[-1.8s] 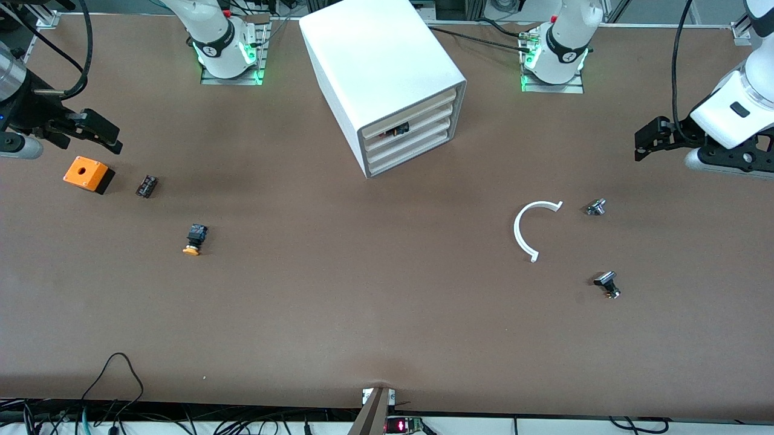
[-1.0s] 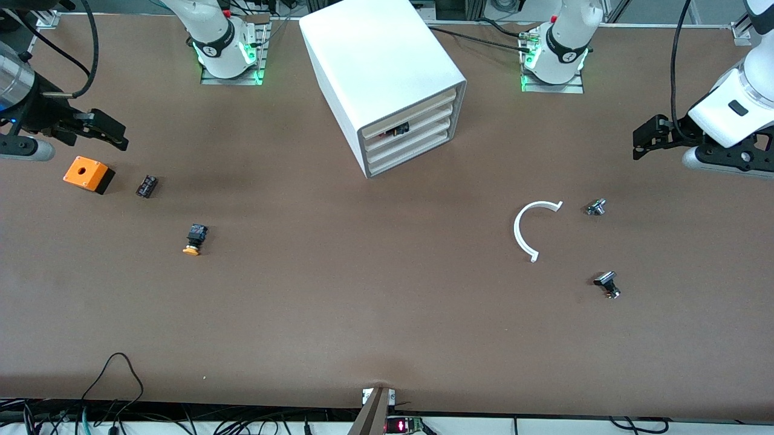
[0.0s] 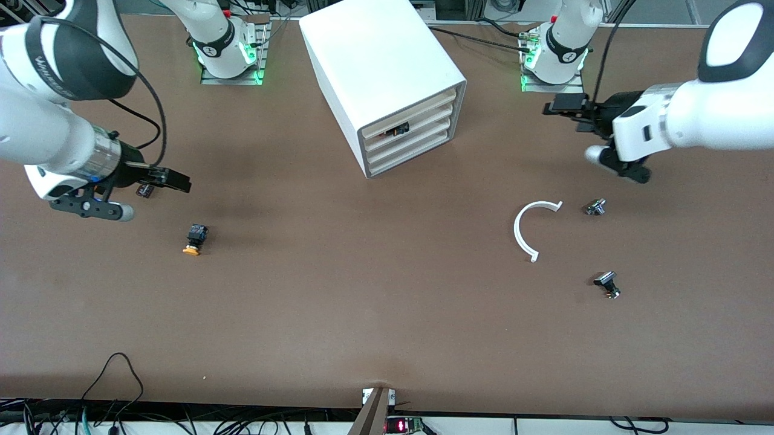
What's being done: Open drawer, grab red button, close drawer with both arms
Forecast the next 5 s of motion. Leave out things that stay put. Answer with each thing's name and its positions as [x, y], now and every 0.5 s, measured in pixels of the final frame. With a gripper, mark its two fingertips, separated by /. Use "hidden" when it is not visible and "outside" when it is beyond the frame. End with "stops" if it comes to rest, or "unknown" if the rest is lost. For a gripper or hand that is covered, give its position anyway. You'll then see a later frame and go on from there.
red push button: [394, 130] [394, 130] [394, 130] [394, 130] [394, 130] [396, 133] [400, 140] [414, 167] [418, 176] stops
white cabinet drawer: [391, 89] [391, 89] [391, 89] [391, 89] [391, 89] [392, 92] [396, 98] [410, 125] [415, 135] stops
robot's left gripper: [545, 110]/[575, 126] [482, 130]/[497, 153] [449, 128]/[457, 144] [434, 131]/[440, 145] [426, 122]/[431, 134] [416, 118]/[417, 121] [423, 130]/[424, 132] [442, 165]/[442, 167] [445, 169]/[448, 181] [463, 154]/[476, 173] [495, 151]/[524, 164]
robot's right gripper: [148, 181]/[187, 189] [180, 178]/[219, 188] [199, 173]/[236, 186] [216, 172]/[253, 186] [245, 164]/[279, 184] [264, 161]/[294, 184] [282, 166]/[310, 193] [329, 173]/[351, 204] [381, 173]/[401, 202] [407, 164]/[426, 192] [415, 158]/[433, 184]

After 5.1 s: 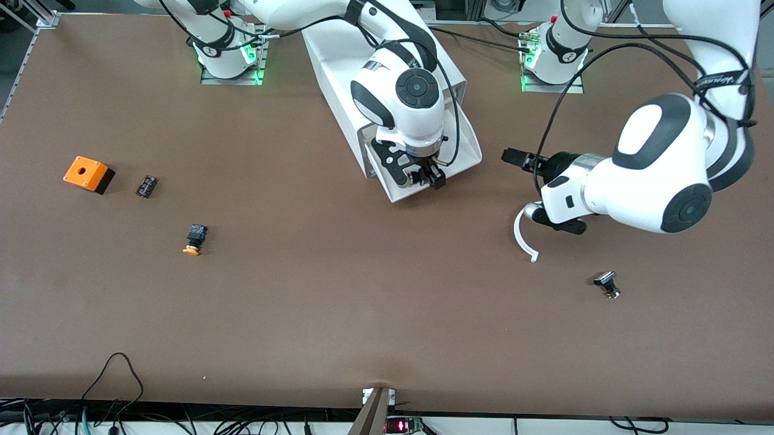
red push button: [418, 176] [417, 178] [402, 188] [380, 196] [314, 208] [232, 243] [219, 256] [223, 252] [227, 247] stops
white cabinet drawer: [415, 135] [415, 135] [415, 135] [415, 135] [415, 135] [415, 135] [411, 128] [400, 108] [393, 95] stops
robot's left gripper: [504, 155]/[536, 166] [521, 167]/[563, 176] [530, 186]/[573, 191] [506, 217]/[546, 212] [465, 220]/[498, 208] [441, 206]/[471, 194] [425, 188]/[455, 177] [412, 166]/[442, 155] [400, 151]/[430, 139] [397, 143]/[427, 131] [401, 143]/[431, 131]
robot's right gripper: [415, 158]/[433, 184] [420, 166]/[429, 179] [421, 171]/[429, 183] [385, 187]/[396, 199] [308, 202]/[324, 209] [222, 232]/[240, 233] [210, 249]/[226, 249] [218, 241]/[232, 241] [213, 240]/[236, 240] [172, 254]/[209, 251] [130, 216]/[173, 211]

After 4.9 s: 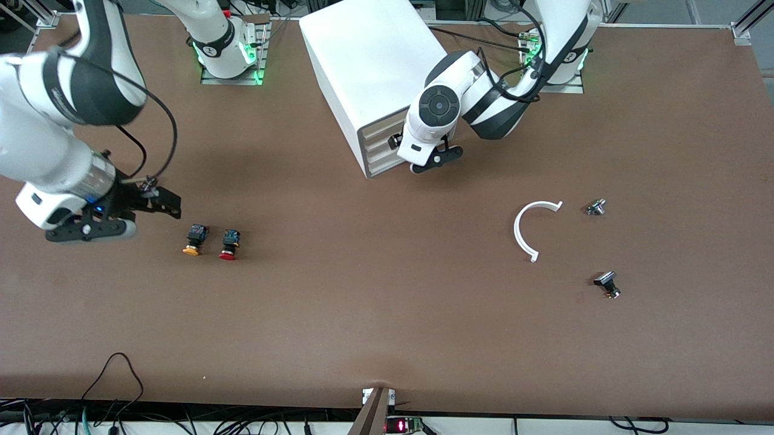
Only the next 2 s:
robot's left gripper: [399, 143]/[429, 130] [434, 162]/[470, 151] [513, 184]/[556, 182] [594, 179]/[641, 188] [631, 173]/[678, 178]
robot's right gripper: [134, 219]/[176, 215] [88, 175]/[135, 171] [66, 135]/[114, 136] [62, 129]/[110, 131] [60, 126]/[107, 132]

